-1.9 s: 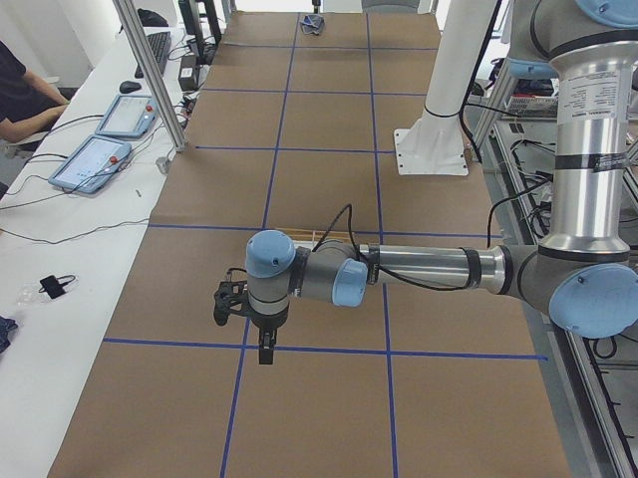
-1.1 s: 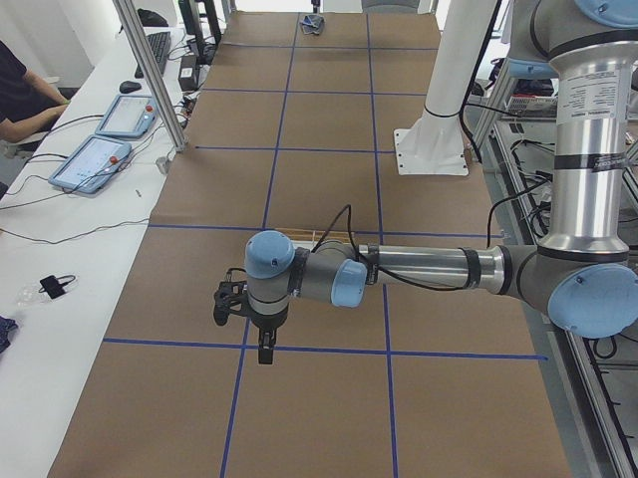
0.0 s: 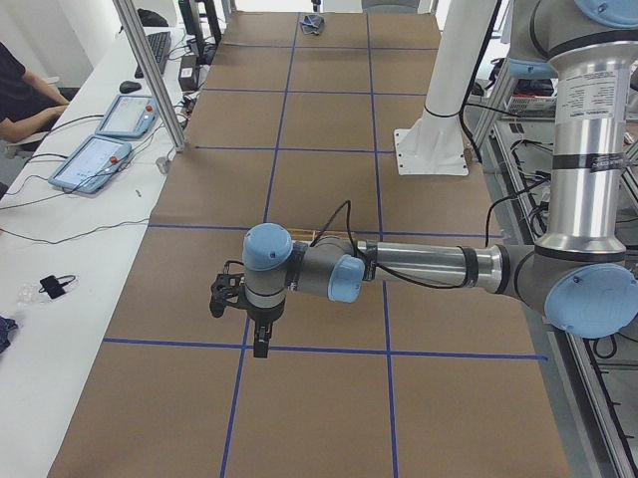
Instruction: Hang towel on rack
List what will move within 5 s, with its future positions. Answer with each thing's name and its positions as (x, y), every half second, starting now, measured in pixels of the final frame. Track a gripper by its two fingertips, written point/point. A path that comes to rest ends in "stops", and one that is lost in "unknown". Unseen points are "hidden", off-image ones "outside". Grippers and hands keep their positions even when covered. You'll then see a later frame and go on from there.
robot's left gripper: (262, 352)/(267, 317) (257, 348)/(263, 313) (253, 344)/(261, 310) (253, 339)/(261, 306) (253, 314)/(256, 284) (250, 304)/(253, 274) (249, 302)/(251, 272) (246, 299)/(249, 269) (245, 298)/(248, 268) stops
robot's right gripper: (316, 13)/(319, 7) (316, 12)/(319, 5) (316, 11)/(319, 5) (313, 11)/(316, 5) (313, 12)/(315, 3) (314, 20)/(316, 11) (315, 28)/(316, 19) stops

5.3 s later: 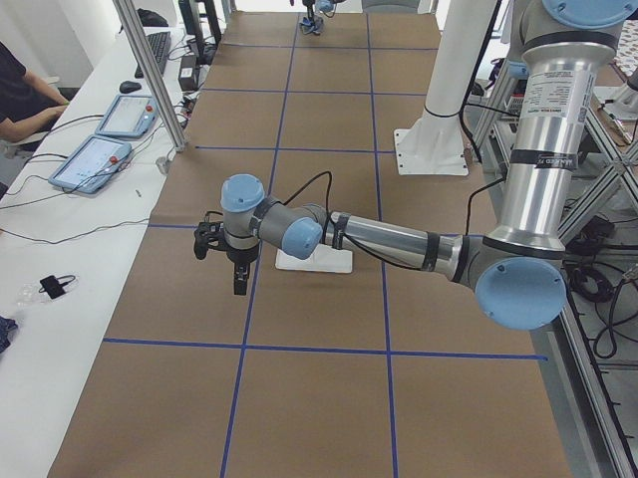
blue and grey towel: (312, 25) (300, 19) (288, 14) (285, 21) (290, 39) (295, 58) (298, 66) (300, 70) stops
robot's left gripper: (242, 293)/(245, 263) (241, 290)/(245, 260) (239, 286)/(243, 257) (228, 262)/(230, 234) (238, 209)/(237, 184) (254, 170)/(252, 147) (270, 137)/(265, 115) (289, 113)/(281, 92) (292, 98)/(284, 76) (290, 93)/(282, 70) (287, 93)/(279, 71)
robot's right gripper: (313, 26)/(313, 26) (301, 18)/(301, 17) outside outside (277, 5)/(277, 4) (290, 37)/(289, 36) (301, 57)/(300, 57) stops

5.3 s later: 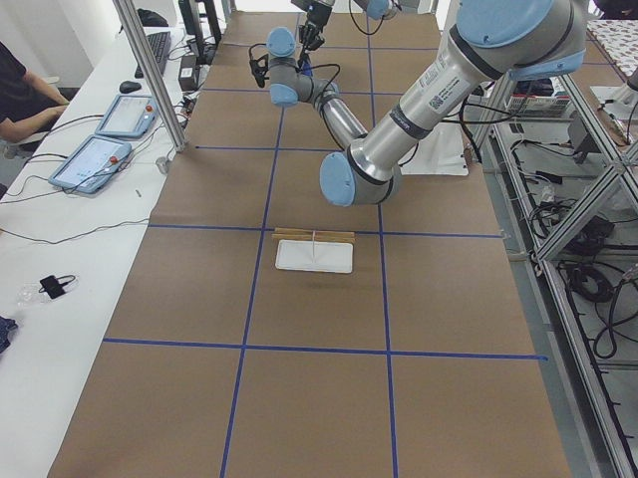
blue and grey towel: (303, 74) (303, 74) (303, 74) (294, 99) (282, 130) (273, 160) (304, 189) (329, 214) (325, 222) (321, 230) (319, 235)
robot's left gripper: (287, 91)/(281, 75) (285, 84)/(285, 83) (284, 84)/(284, 84) (269, 84)/(269, 84) (246, 108)/(245, 107) (259, 118)/(259, 118) (294, 142)/(293, 142) (310, 181)/(310, 180) (307, 234)/(307, 234) (300, 269)/(300, 269) (289, 280)/(288, 267)
robot's right gripper: (303, 61)/(303, 61) (303, 62)/(302, 61) (306, 61)/(302, 58) (312, 54)/(303, 46) (306, 33)/(297, 21) (299, 13)/(291, 1) (299, 10)/outside (303, 10)/outside (302, 5)/outside stops

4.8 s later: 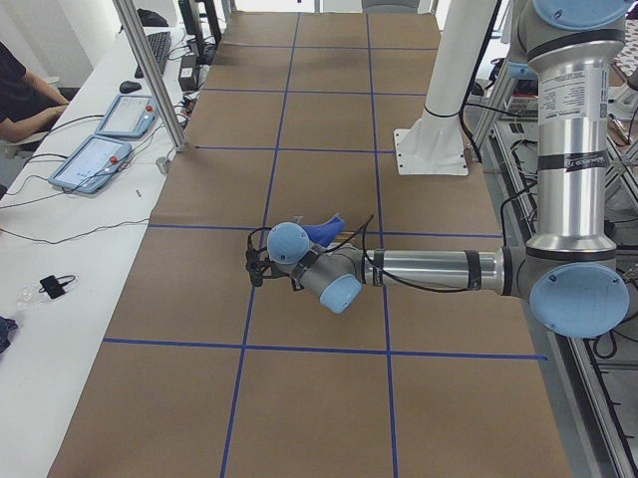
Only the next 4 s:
robot's left gripper: (293, 273)/(293, 271) (288, 288)/(286, 260) (287, 308)/(289, 275) (256, 344)/(270, 312) (243, 348)/(263, 317) (256, 342)/(268, 308) (268, 345)/(276, 310) stops
robot's right gripper: (301, 4)/outside (303, 5)/outside (310, 11)/(308, 2) (312, 13)/(311, 4) (316, 12)/(315, 3) (321, 13)/(321, 4) stops

